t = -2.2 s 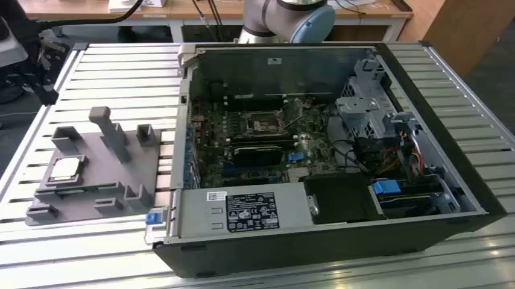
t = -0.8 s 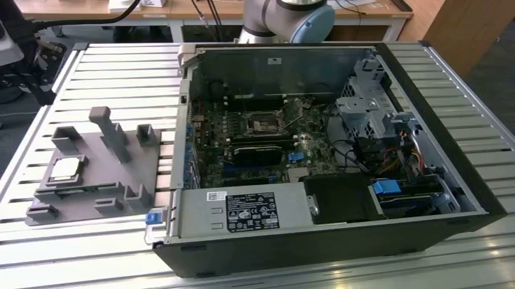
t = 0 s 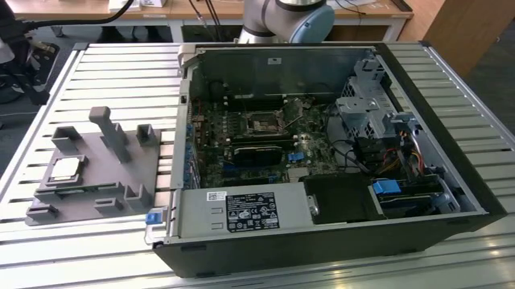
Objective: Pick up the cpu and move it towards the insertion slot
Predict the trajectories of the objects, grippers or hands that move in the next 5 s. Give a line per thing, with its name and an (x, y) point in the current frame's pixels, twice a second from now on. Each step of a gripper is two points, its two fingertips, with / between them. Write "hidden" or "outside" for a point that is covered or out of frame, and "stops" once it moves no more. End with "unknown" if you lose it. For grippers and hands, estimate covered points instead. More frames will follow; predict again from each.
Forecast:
gripper: (42, 100)/(41, 100) (39, 100)/(38, 100) (37, 101)/(36, 101) (36, 101)/(36, 101) (35, 102)/(35, 102) (33, 102)/(33, 102) (31, 104)/(31, 104) (30, 106)/(30, 106) (29, 110)/(29, 110) stops

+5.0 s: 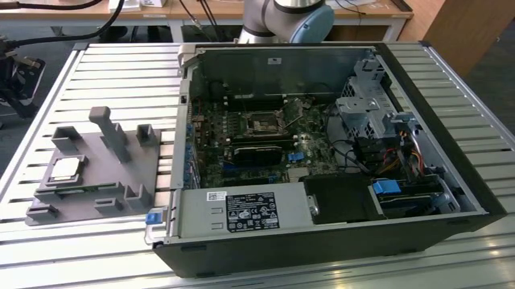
gripper: (29, 113)/(29, 113) (30, 114)/(29, 114) (30, 114)/(30, 115) (31, 116)/(30, 116) (31, 117)/(30, 117) (31, 118)/(31, 118) (31, 119)/(31, 119) (35, 121)/(28, 121) (43, 122)/(23, 123) (50, 124)/(19, 126) (56, 125)/(15, 128)

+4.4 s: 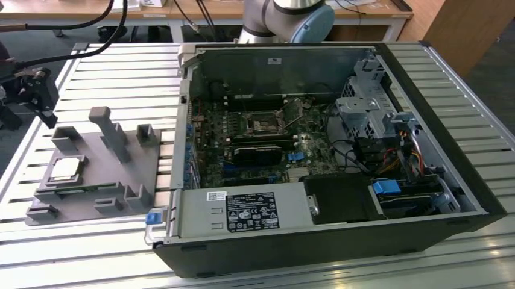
gripper: (49, 124)/(20, 126) (56, 125)/(15, 128) (56, 126)/(16, 129) (57, 127)/(17, 130) (58, 128)/(18, 131) (58, 129)/(19, 131) (59, 129)/(19, 132) stops

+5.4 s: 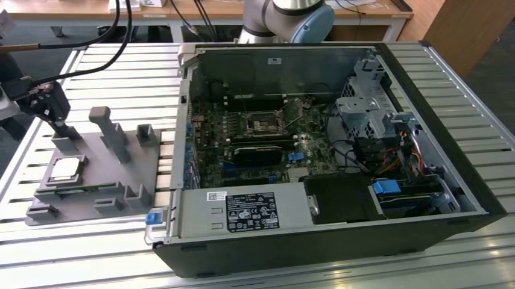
gripper: (62, 133)/(23, 135) (62, 133)/(23, 136) (63, 134)/(24, 137) (63, 135)/(25, 137) (64, 135)/(25, 138) (64, 136)/(26, 139) (65, 138)/(27, 140) (66, 139)/(28, 142) (67, 141)/(29, 143) stops

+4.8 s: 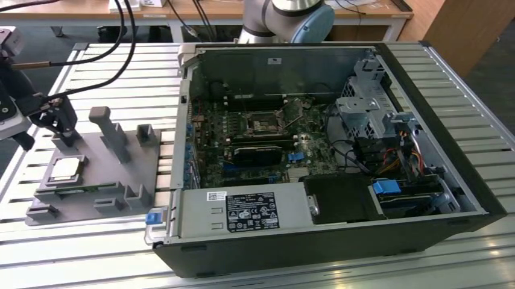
gripper: (69, 143)/(32, 145) (70, 144)/(33, 147) (71, 145)/(34, 148) (72, 146)/(35, 149) (73, 147)/(36, 150) (74, 149)/(38, 151) (75, 150)/(39, 152) (76, 152)/(40, 154) (76, 153)/(41, 156) stops

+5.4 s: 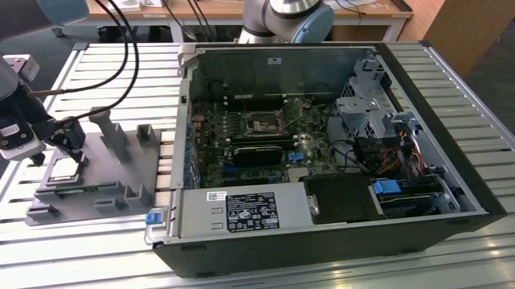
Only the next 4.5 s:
gripper: (77, 158)/(42, 161) (77, 160)/(43, 162) (77, 161)/(43, 164) (78, 163)/(44, 166) (79, 164)/(45, 167) (80, 165)/(46, 168) (81, 166)/(47, 169) (81, 167)/(49, 170) stops

